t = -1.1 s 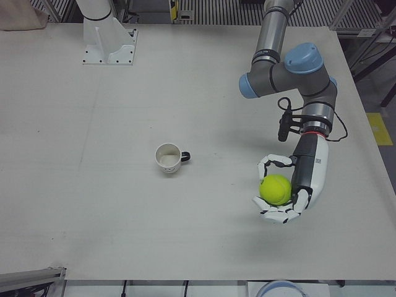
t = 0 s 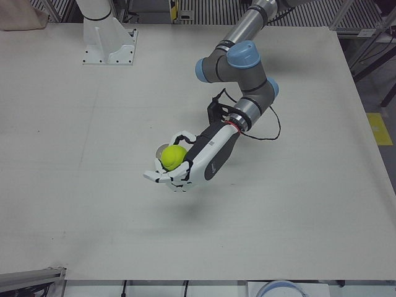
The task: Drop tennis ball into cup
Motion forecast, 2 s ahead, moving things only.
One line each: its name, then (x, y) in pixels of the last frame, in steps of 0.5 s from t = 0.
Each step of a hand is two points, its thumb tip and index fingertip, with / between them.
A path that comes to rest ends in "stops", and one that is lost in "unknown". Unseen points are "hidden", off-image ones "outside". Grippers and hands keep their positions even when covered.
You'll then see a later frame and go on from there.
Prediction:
yellow tennis ball: (174, 158) (170, 156) (166, 153) (165, 154) (168, 158)
white five-fingered robot hand: (170, 147)/(144, 175) (166, 143)/(141, 171) (161, 139)/(137, 166) (172, 146)/(153, 175) (207, 169)/(196, 203)

